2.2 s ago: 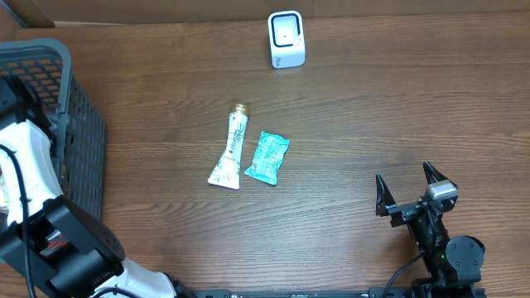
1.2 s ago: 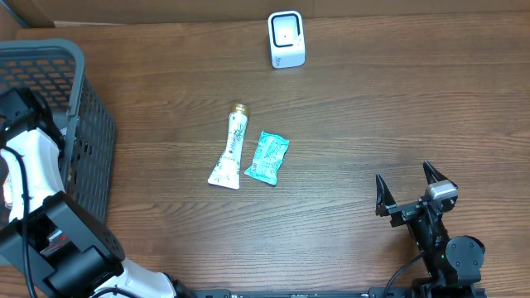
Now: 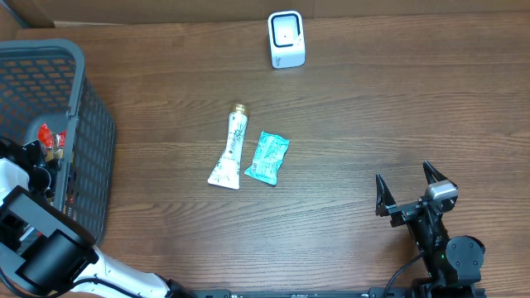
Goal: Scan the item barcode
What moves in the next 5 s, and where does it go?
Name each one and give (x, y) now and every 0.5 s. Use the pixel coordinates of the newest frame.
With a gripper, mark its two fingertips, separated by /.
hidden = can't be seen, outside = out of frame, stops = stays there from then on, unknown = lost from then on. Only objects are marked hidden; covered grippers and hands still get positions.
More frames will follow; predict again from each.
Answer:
red-ended spaghetti pack: (56, 184) (56, 180) (3, 103) (118, 89) (191, 128) (221, 136) (233, 146) stops
white tube with gold cap: (231, 151) (231, 151) (231, 151) (231, 151) (231, 151) (243, 153) (261, 159) stops
teal packet: (267, 158) (267, 158) (267, 158) (267, 158) (267, 158) (271, 158) (288, 162) stops
robot's left gripper: (52, 190)/(76, 177) (62, 175)/(65, 173) outside (132, 83)/(136, 82) (198, 125)/(201, 126) (228, 135)/(230, 134) (208, 145)/(228, 138) (110, 68)/(160, 53) outside/(6, 98) outside/(29, 150) (14, 178)/(59, 165)

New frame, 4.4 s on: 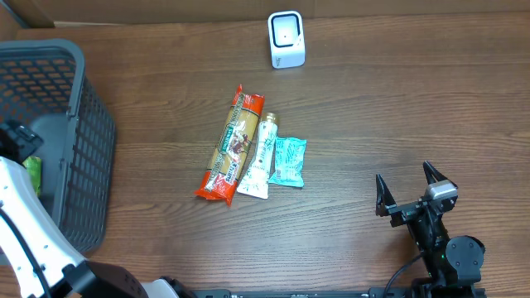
green snack packet: (22, 183) hidden hidden hidden hidden (32, 180) (36, 183) (38, 185) (39, 186) (40, 189) (24, 163)
robot's left gripper: outside/(19, 144) (10, 177)/(55, 162) (7, 183)/(52, 171) (11, 190)/(46, 179) (32, 191)/(42, 188) (43, 189)/(43, 189) outside outside/(8, 135) (31, 202)/(50, 174) (46, 197)/(56, 185) (44, 181)/(46, 179)

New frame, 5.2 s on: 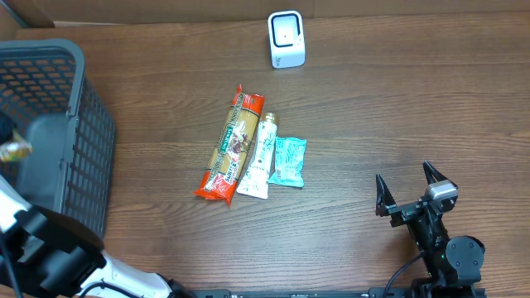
red-ended spaghetti pack: (232, 146) (232, 146) (232, 146) (235, 146) (249, 148) (270, 152) stops
white tube with gold cap: (261, 159) (261, 159) (261, 159) (262, 159) (273, 161) (296, 165) stops
teal packet: (288, 162) (288, 162) (288, 162) (289, 162) (301, 163) (325, 165) stops
green snack packet: (8, 138) (80, 56) (170, 106) (204, 142) (222, 146) (237, 151) (233, 151) stops
robot's left gripper: (9, 140)/(10, 139) (86, 57)/(89, 56) (182, 120)/(184, 120) (202, 147)/(204, 147) (237, 150)/(240, 149) (221, 157)/(255, 149) (200, 124)/(239, 118) (134, 126)/(183, 115) (97, 165)/(148, 141) (102, 193)/(151, 170) (102, 194)/(151, 170)

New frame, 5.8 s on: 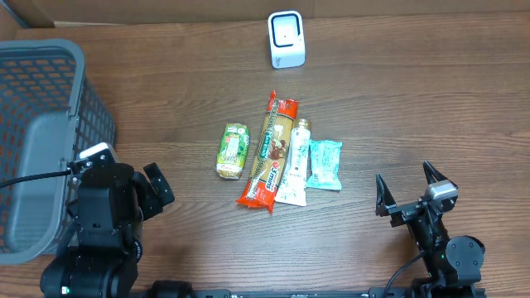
teal packet: (325, 165) (325, 165) (325, 165) (325, 165) (325, 165) (325, 165) (325, 163) (347, 160) (362, 159) stops
robot's right gripper: (379, 175)/(423, 163) (374, 177)/(418, 161) (370, 155)/(412, 132) (350, 119)/(385, 112) (329, 142)/(353, 141) (327, 146)/(347, 143) (328, 153)/(333, 152) (371, 144)/(374, 146) (377, 150)/(385, 154) (355, 142)/(355, 142) (354, 154)/(354, 154)

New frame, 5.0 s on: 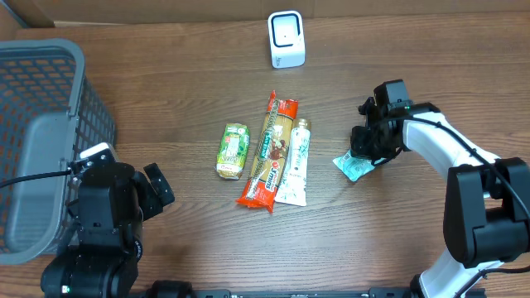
teal packet: (360, 158) (385, 179) (391, 185) (391, 185) (392, 186) (393, 189) (386, 165) (379, 158) (378, 157) (379, 151) (381, 147)
robot's right gripper: (354, 154)/(354, 154) (348, 162)/(359, 163) (364, 152)/(377, 155) (390, 151)/(410, 157) (377, 156)/(403, 158) (385, 165)/(388, 165) (391, 141)/(391, 141) (395, 134)/(404, 137) (370, 159)/(375, 161) (383, 176)/(389, 178) (394, 121)/(403, 126)

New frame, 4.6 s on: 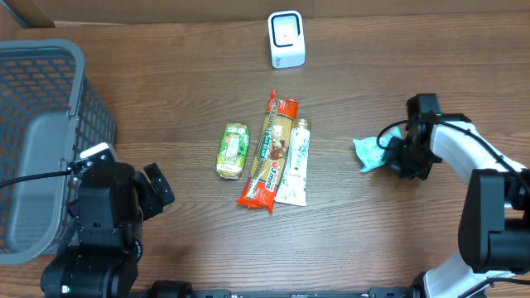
teal packet: (379, 149) (381, 147) (381, 147) (381, 148) (381, 147) (381, 147) (380, 147) (376, 143) (364, 129) stops
robot's right gripper: (391, 169)/(396, 172) (386, 124)/(398, 131) (379, 115)/(387, 118) (376, 140)/(378, 141) (366, 137)/(377, 136) (397, 110)/(410, 119) (391, 151)/(416, 173) (394, 151)/(399, 156) (386, 135)/(392, 137) (371, 130)/(392, 147) (355, 120)/(383, 136)

